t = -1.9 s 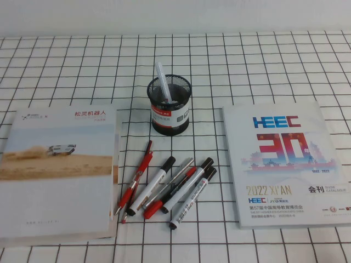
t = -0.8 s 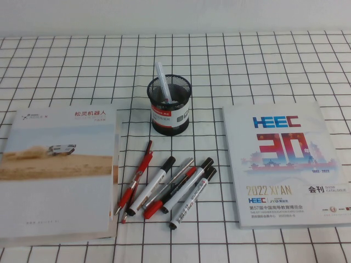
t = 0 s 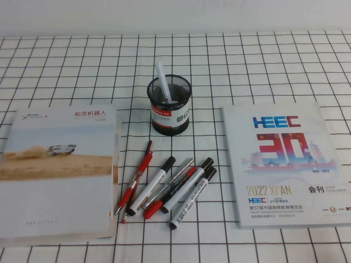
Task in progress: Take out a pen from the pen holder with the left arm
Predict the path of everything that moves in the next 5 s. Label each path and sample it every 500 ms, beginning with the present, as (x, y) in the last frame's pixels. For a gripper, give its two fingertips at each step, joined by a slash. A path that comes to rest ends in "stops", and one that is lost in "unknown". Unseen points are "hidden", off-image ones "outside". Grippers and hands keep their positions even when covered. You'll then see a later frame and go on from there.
white paint marker: (167, 91) (167, 91) (167, 91) (167, 91) (167, 91) (167, 91) (167, 91) (168, 92) (168, 91) (164, 85) (153, 76)
black robot gripper: outside outside outside (18, 111)/(40, 118) (110, 107)/(130, 114) (134, 93)/(152, 100) (148, 77)/(165, 83) (159, 73)/(169, 76) (161, 72)/(168, 74) (157, 63)/(164, 65) (149, 50)/(157, 52)

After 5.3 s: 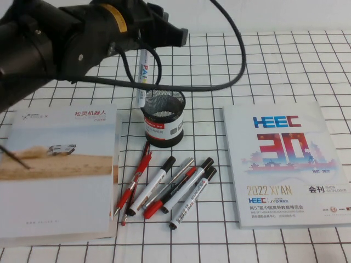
white paint marker: (144, 69) (163, 152) (190, 193) (207, 201) stops
black robot gripper: (142, 42)/(151, 44) (174, 123)/(182, 128) (203, 164)/(211, 169) (218, 173)/(226, 178) (211, 174)/(227, 180) (185, 163)/(212, 174) (132, 135)/(161, 149) (84, 158)/(104, 173) (37, 194)/(46, 210) (0, 222)/(0, 239) outside

